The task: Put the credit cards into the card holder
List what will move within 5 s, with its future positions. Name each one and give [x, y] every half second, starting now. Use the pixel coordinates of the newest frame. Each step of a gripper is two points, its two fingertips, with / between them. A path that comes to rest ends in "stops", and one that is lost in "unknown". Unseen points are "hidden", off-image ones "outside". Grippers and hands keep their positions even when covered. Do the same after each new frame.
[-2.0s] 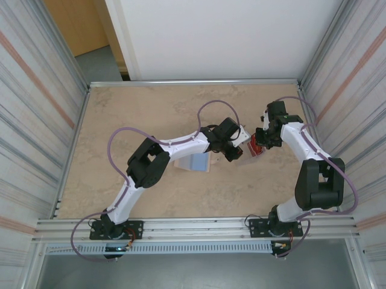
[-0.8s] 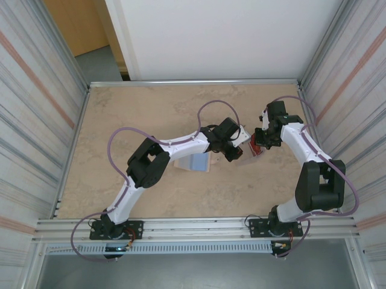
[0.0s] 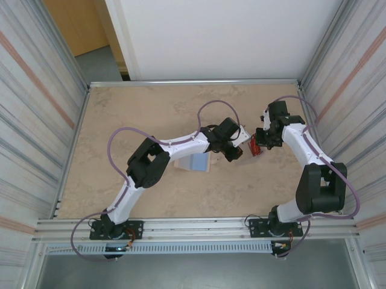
red credit card: [255, 146] [252, 146] [251, 147] [250, 148] [249, 146] [249, 146] [249, 145] [249, 143] [249, 141] [229, 146] [210, 153]
robot's left gripper: [239, 155]/[239, 156] [239, 155]/[239, 156] [239, 155]/[239, 155] [238, 154]/[238, 154] [231, 144]/[231, 144] [228, 153]/[229, 153] [230, 153]/[230, 153] [230, 153]/[230, 153] [228, 150]/[229, 150] [188, 131]/[189, 132] [182, 150]/[182, 150]
robot's right gripper: [258, 143]/[260, 143] [259, 143]/[260, 143] [254, 141]/[259, 142] [250, 142]/[256, 144] [249, 144]/[255, 146] [248, 144]/[255, 145] [245, 144]/[251, 145] [245, 144]/[246, 144] [249, 141]/[249, 141] [232, 140]/[232, 140] [211, 149]/[211, 149]

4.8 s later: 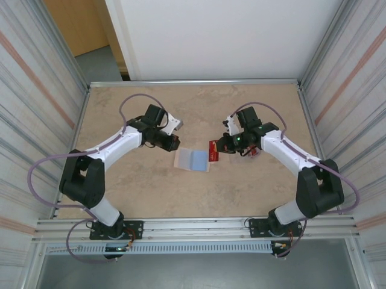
red credit card: [213, 151] [204, 157] [198, 157] [197, 160] [195, 162] [195, 161] [194, 160] [193, 158] stops
robot's left gripper: [179, 146]/[179, 146] [184, 157]/[184, 157] [182, 158]/[182, 158] [179, 158]/[179, 158] stops
robot's right gripper: [215, 149]/[215, 149] [205, 156]/[205, 156] [199, 155]/[199, 155] [198, 158]/[198, 158] [197, 160]/[197, 160] [196, 159]/[196, 159] [196, 157]/[196, 157] [195, 157]/[195, 157] stops

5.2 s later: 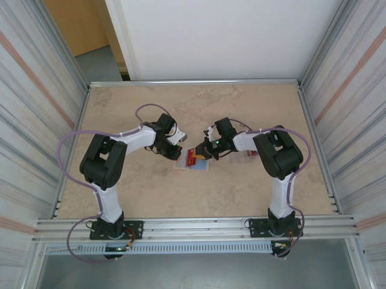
red credit card: [191, 157] [191, 156] [190, 157] [189, 158] [189, 159] [186, 159] stops
robot's right gripper: [193, 155]/[193, 155] [193, 155]/[193, 155] [192, 156]/[192, 156] [190, 156]/[191, 156] [191, 156]/[195, 157] [189, 156]/[191, 157] [190, 158]/[193, 159] [186, 156]/[190, 156] [189, 156]/[195, 157] [197, 157]/[204, 157] [196, 159]/[204, 158]

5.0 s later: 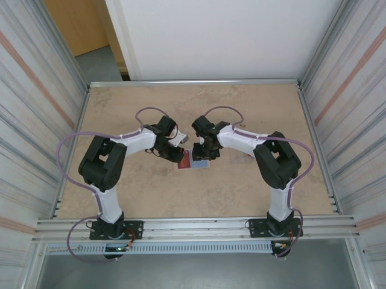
robot's left gripper: [182, 160]/[182, 161] [182, 160]/[182, 160] [181, 160]/[181, 160] [179, 157]/[179, 157] [184, 150]/[184, 150] [187, 154]/[187, 154] stops
robot's right gripper: [196, 159]/[204, 158] [193, 160]/[200, 160] [185, 159]/[191, 160] [183, 161]/[188, 161] [183, 161]/[188, 162] [183, 161]/[188, 161] [187, 157]/[192, 158] [191, 153]/[196, 154] [192, 154]/[198, 155] [188, 153]/[193, 155] [190, 152]/[196, 153]

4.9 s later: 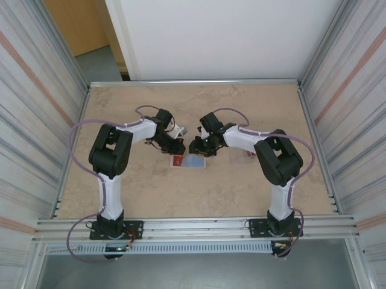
robot's left gripper: [185, 155]/[185, 155] [185, 155]/[185, 155] [183, 153]/[183, 153] [172, 141]/[175, 141] [163, 138]/[169, 140] [173, 149]/[174, 149] [178, 157]/[179, 159] [214, 137]/[214, 138] [236, 144]/[236, 144] [237, 146]/[237, 146] [237, 149]/[237, 149]
robot's right gripper: [190, 153]/[196, 154] [189, 151]/[194, 152] [186, 152]/[191, 153] [181, 150]/[186, 151] [174, 153]/[179, 154] [186, 144]/[192, 145] [226, 137]/[237, 138] [256, 137]/[269, 141] [255, 142]/[268, 145] stops

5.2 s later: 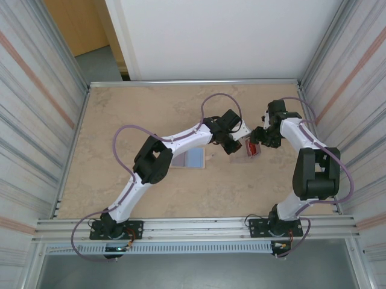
robot's right gripper: [253, 142]/[265, 144] [253, 142]/[264, 144] [254, 142]/[265, 144] [251, 144]/[262, 146] [253, 144]/[263, 145] [254, 143]/[263, 145] [252, 144]/[263, 146] [255, 144]/[263, 145] [255, 144]/[261, 145] [257, 143]/[260, 143] [257, 143]/[257, 143]

